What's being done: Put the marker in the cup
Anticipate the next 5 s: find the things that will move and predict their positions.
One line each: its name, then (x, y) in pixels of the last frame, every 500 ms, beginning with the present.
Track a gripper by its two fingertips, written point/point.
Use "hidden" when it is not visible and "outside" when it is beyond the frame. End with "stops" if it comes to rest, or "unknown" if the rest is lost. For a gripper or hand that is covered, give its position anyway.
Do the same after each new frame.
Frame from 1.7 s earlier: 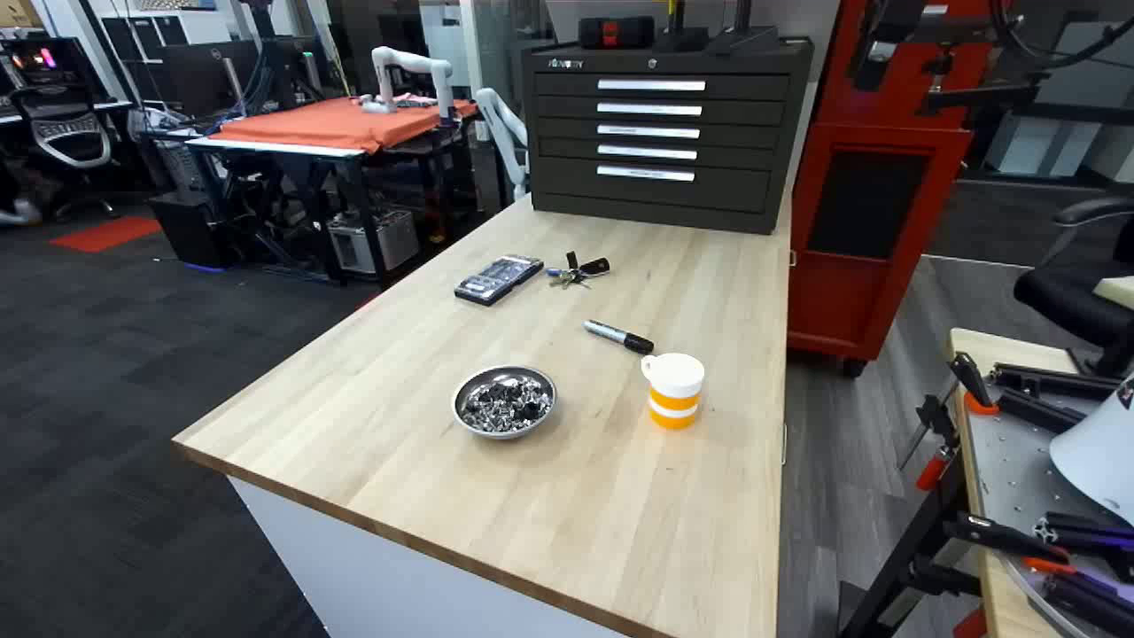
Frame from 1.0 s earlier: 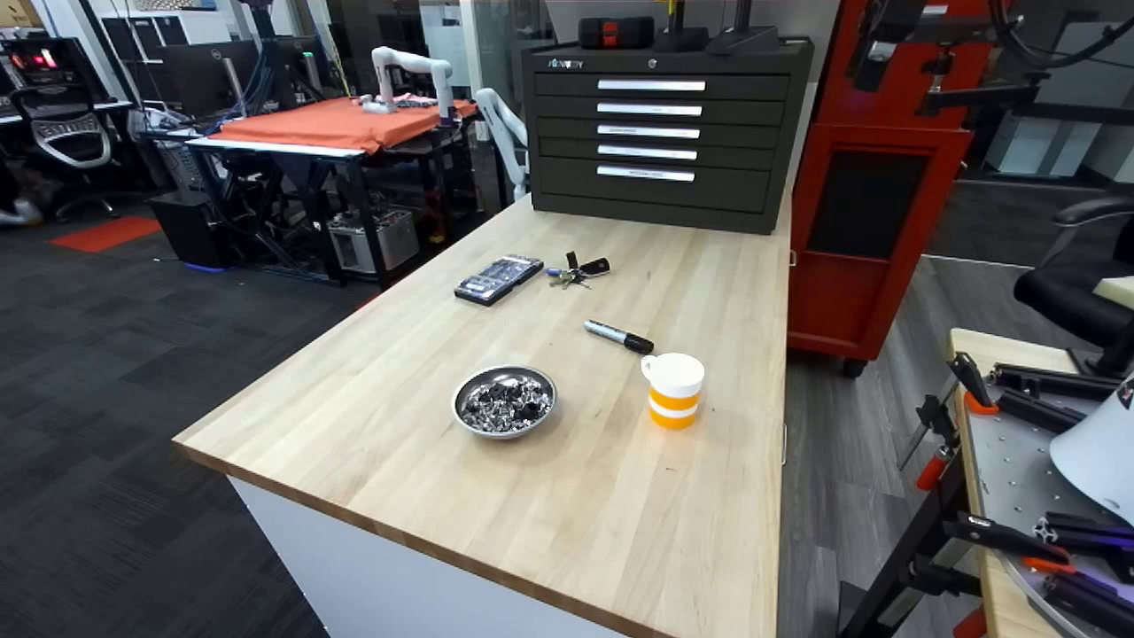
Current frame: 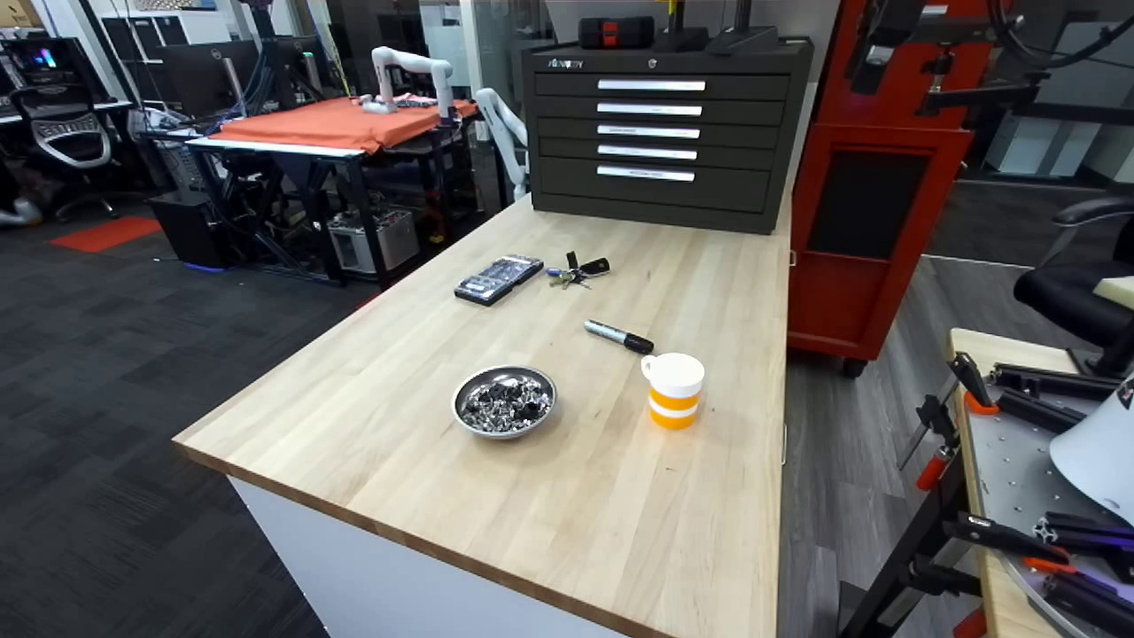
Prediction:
black robot gripper: (861, 94)/(856, 80) (814, 133)/(818, 115) (767, 172)/(780, 151) (717, 214)/(735, 189) (668, 248)/(698, 220) (645, 269)/(678, 243) (643, 278)/(675, 253) (640, 306)/(667, 279) (630, 320)/(655, 293) (622, 334)/(643, 307) (623, 346)/(644, 319)

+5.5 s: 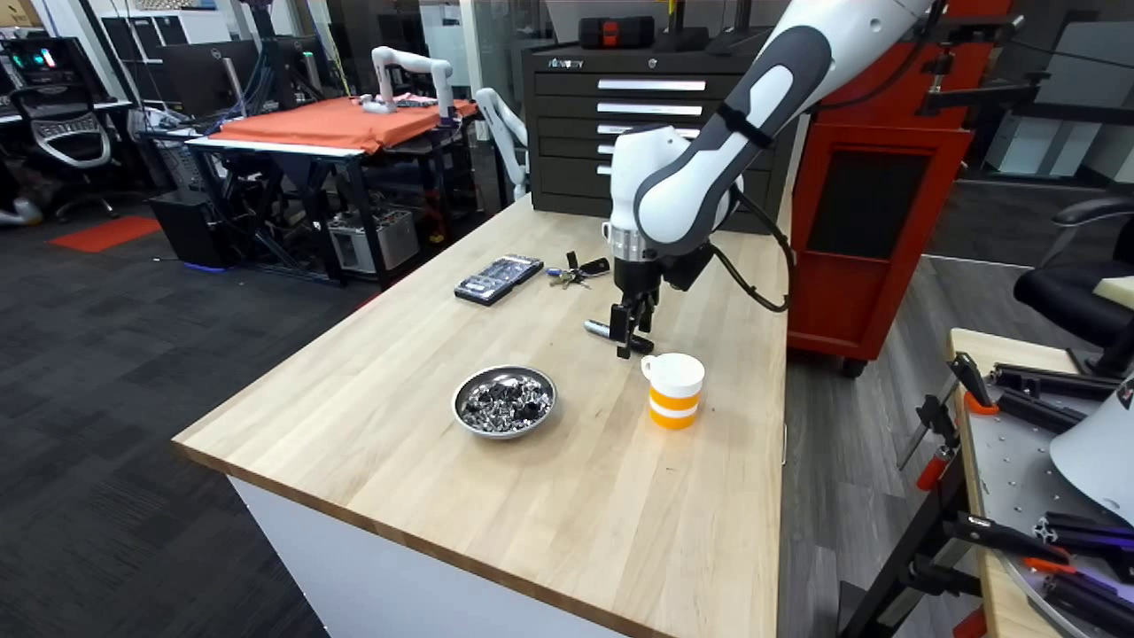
grey marker with black cap: (620, 337) (620, 337) (620, 337) (617, 331) (613, 324) (616, 299) (638, 291) (669, 277) (700, 280) (731, 283) (719, 289)
black robot gripper: (624, 358)/(645, 331) (624, 360)/(644, 334) (627, 360)/(641, 339) (629, 350)/(639, 335) (631, 340)/(636, 331) (637, 314)/(641, 305) (664, 301)/(664, 291) (701, 285)/(696, 276) (734, 277)/(726, 272) (768, 269)/(756, 268) (752, 268)/(741, 271)

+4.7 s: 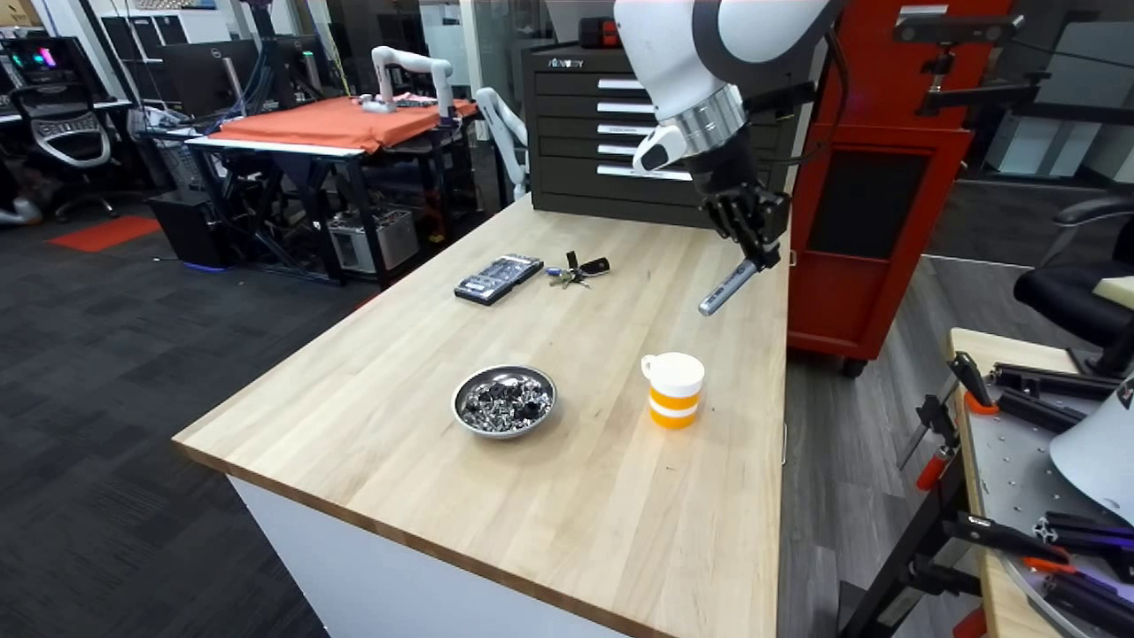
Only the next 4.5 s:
grey marker with black cap: (735, 284) (711, 291) (691, 298) (689, 307) (691, 319) (694, 332) (693, 344) (688, 351) (682, 358) (680, 360)
black robot gripper: (773, 266)/(760, 268) (743, 270)/(732, 273) (721, 273)/(709, 280) (718, 280)/(705, 287) (718, 292)/(705, 298) (721, 304)/(710, 311) (718, 315)/(707, 323) (710, 320)/(701, 328) (706, 302)/(709, 322) (701, 285)/(708, 309)

